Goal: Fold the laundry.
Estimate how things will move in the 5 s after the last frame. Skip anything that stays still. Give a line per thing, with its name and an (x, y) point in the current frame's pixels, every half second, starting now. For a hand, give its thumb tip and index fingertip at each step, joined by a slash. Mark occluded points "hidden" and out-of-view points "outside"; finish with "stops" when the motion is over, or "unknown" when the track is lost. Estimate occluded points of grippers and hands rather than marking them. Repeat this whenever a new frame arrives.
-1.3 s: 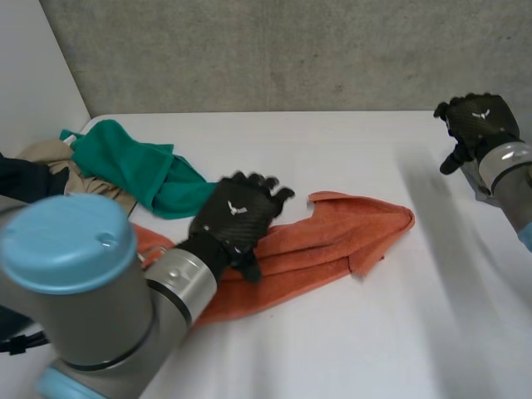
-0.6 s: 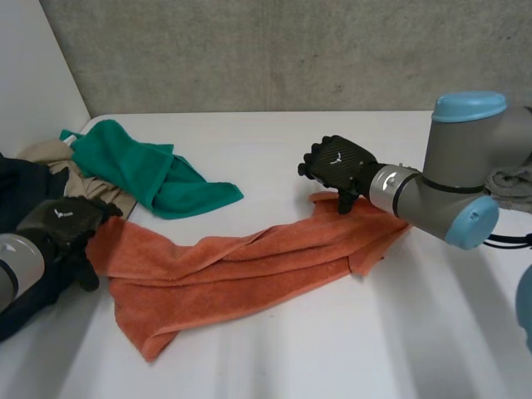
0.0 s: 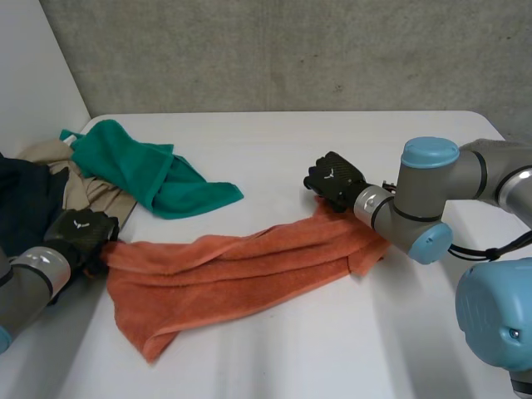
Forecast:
orange towel: (239, 268) (268, 109) (283, 120) (280, 196) (290, 235) (292, 148) (287, 112) (289, 165) (293, 179) (297, 192) (300, 197)
left robot hand: (100, 269)/(114, 241) (87, 114)/(96, 94) (124, 159)/(131, 132) (140, 252)/(150, 217) (116, 298)/(137, 263) outside (160, 188)/(170, 163) (156, 201)/(167, 174) (149, 224)/(161, 194) (143, 247)/(156, 214) (141, 253)/(159, 214)
right robot hand: (336, 209)/(309, 186) (445, 65)/(429, 48) (474, 117)/(464, 105) (447, 205)/(442, 191) (482, 261)/(471, 249) outside (460, 145)/(455, 131) (460, 160)/(455, 146) (462, 185)/(456, 171) (463, 210)/(457, 197) (466, 223)/(460, 210)

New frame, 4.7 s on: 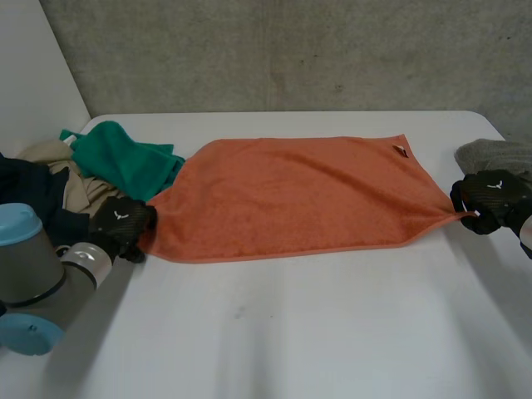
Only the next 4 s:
orange towel: (299, 198) (301, 196) (308, 195) (312, 201) (317, 206) (322, 210) (323, 210) (326, 211) (323, 240)
left robot hand: (140, 258)/(154, 223) (143, 250)/(164, 208) (160, 223)/(172, 201) (150, 244)/(168, 208) (149, 259)/(170, 213) (173, 243)/(191, 211) (169, 228)/(184, 200) (168, 224)/(182, 200) (146, 269)/(170, 237)
right robot hand: (464, 221)/(457, 208) (467, 224)/(461, 212) (466, 230)/(460, 218) (483, 227)/(474, 213) (493, 225)/(484, 211) (482, 232)/(473, 216) (480, 234)/(470, 219) (477, 241)/(468, 228) (508, 266)/(490, 247)

